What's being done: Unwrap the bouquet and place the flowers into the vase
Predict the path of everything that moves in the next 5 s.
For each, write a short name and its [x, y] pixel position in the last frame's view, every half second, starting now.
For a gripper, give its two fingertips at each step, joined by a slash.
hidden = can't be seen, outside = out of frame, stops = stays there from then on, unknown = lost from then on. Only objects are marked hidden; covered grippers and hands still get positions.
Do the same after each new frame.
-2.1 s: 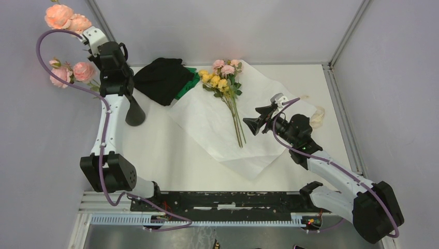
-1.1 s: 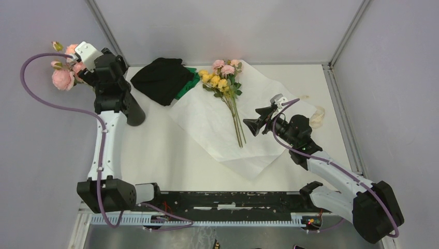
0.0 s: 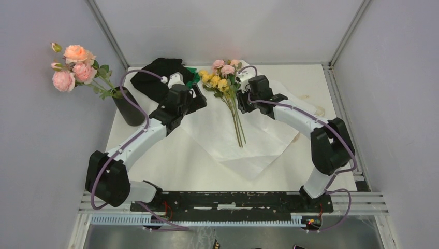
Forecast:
large pink rose stem: [229, 95] [229, 95] [228, 95] [225, 95] [224, 90] [221, 85] [219, 87] [218, 89] [216, 87] [213, 75] [177, 53]
robot's left gripper: [187, 105]/[204, 98] [190, 109]/[206, 102] [190, 110]/[206, 103] [190, 109]/[207, 103] [193, 109]/[209, 103] [217, 102]/[224, 96] [232, 99]/[233, 94] [232, 90]/[233, 88] [231, 92]/[231, 92] [231, 89]/[231, 89] [203, 59]/[203, 59]
robot's right gripper: [239, 108]/[244, 104] [235, 114]/[238, 112] [235, 118]/[239, 116] [238, 116]/[238, 116] [239, 104]/[239, 104] [243, 103]/[243, 103] [239, 111]/[239, 111] [240, 110]/[240, 110] [239, 109]/[239, 109] [236, 114]/[248, 105] [243, 109]/[259, 101]

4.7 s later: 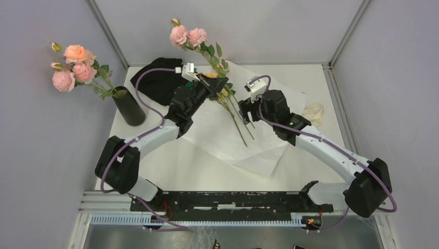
large pink rose stem: [210, 63] [155, 46] [109, 34] [96, 19] [83, 16] [89, 28] [102, 50] [108, 55] [111, 52] stops
robot's left gripper: [227, 78]/[227, 78] [179, 59]/[179, 59] [128, 60]/[128, 60] [108, 45]/[108, 45] [91, 43]/[91, 43] [104, 60]/[104, 60] [111, 75]/[112, 74] [104, 84]/[121, 71] [110, 93]/[126, 78] [123, 91]/[138, 77] [121, 87]/[136, 72]
robot's right gripper: [240, 111]/[255, 102] [243, 111]/[258, 103] [243, 123]/[257, 114] [239, 125]/[252, 116] [239, 127]/[252, 118] [239, 127]/[252, 118] [239, 128]/[252, 119] [239, 128]/[252, 119] [239, 127]/[252, 119] [233, 110]/[240, 106] [233, 111]/[237, 109]

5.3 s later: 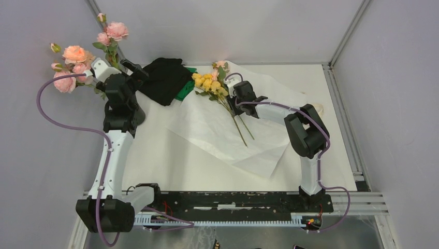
yellow flower stem: [219, 102] [219, 101] [220, 100] [220, 79] [224, 79] [231, 94] [230, 102] stops
robot's left gripper: [122, 80]/[138, 66] [129, 75]/[145, 62] [160, 80]/[175, 71] [184, 84]/[197, 78] [220, 89]/[227, 87] [238, 95]/[243, 94] [225, 98]/[232, 95] [224, 112]/[226, 105] [235, 114]/[234, 105] [241, 106]/[240, 98] [247, 103]/[245, 99]
robot's right gripper: [232, 111]/[236, 108] [232, 114]/[232, 114] [233, 112]/[233, 112] [236, 92]/[236, 92] [237, 87]/[237, 87] [238, 90]/[238, 90] [244, 111]/[244, 111] [243, 104]/[243, 104] stops

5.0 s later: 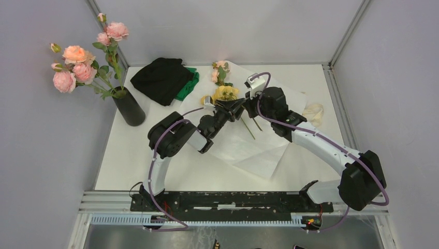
yellow flower stem: [231, 102] [231, 100] [233, 95] [195, 79] [146, 61] [105, 44] [99, 35] [94, 29] [91, 33] [91, 46] [99, 63]
robot's left gripper: [246, 103]/[245, 99] [247, 100]/[247, 100] [253, 103]/[253, 103] [225, 71]/[225, 71] [146, 63]/[146, 63] [120, 66]/[120, 66] [109, 47]/[109, 47] [91, 44]/[91, 44] [95, 50]/[95, 50] [105, 65]/[105, 65] [95, 76]/[112, 61]
robot's right gripper: [243, 103]/[243, 103] [245, 106]/[245, 106] [249, 102]/[255, 99] [254, 108]/[260, 105] [252, 113]/[259, 110] [247, 118]/[253, 115] stops

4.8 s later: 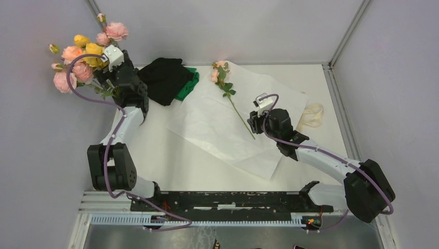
small pale pink rose stem: [230, 95] [230, 95] [230, 95] [230, 95] [230, 95] [230, 95] [230, 95] [231, 94] [233, 94] [230, 90] [222, 84]
robot's left gripper: [96, 74]/[113, 60] [108, 75]/[124, 60] [118, 94]/[133, 78] [112, 77]/[129, 60] [145, 77]/[163, 67] [179, 93]/[199, 88] [181, 103]/[200, 99] [181, 104]/[200, 101] [182, 104]/[201, 100] [199, 106]/[214, 101] [222, 96]/[231, 93]
robot's right gripper: [248, 120]/[254, 117] [247, 120]/[253, 117] [247, 121]/[253, 117] [247, 121]/[253, 117] [242, 117]/[249, 113] [230, 105]/[236, 101] [231, 107]/[235, 104] [237, 107]/[241, 105] [239, 107]/[239, 107] [239, 94]/[239, 94] [230, 98]/[230, 98]

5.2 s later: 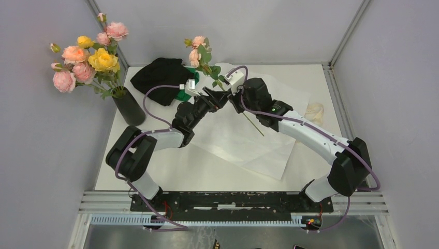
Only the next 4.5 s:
small pale pink rose stem: [219, 80] [217, 80] [218, 80] [208, 68] [181, 45] [142, 29] [113, 20] [99, 16] [91, 16] [90, 16]
robot's left gripper: [225, 95]/[232, 92] [228, 89]/[230, 88] [226, 89]/[227, 88] [226, 88]/[226, 88] [204, 64]/[204, 64] [135, 42]/[135, 42] [118, 41]/[118, 41] [102, 41]/[102, 41] [99, 36]/[99, 36] [98, 36]/[98, 36]
robot's right gripper: [231, 100]/[231, 100] [230, 100]/[230, 100] [230, 100]/[230, 100] [227, 102]/[230, 99] [235, 99]/[251, 89] [242, 124]/[256, 114] [240, 137]/[252, 127] stops

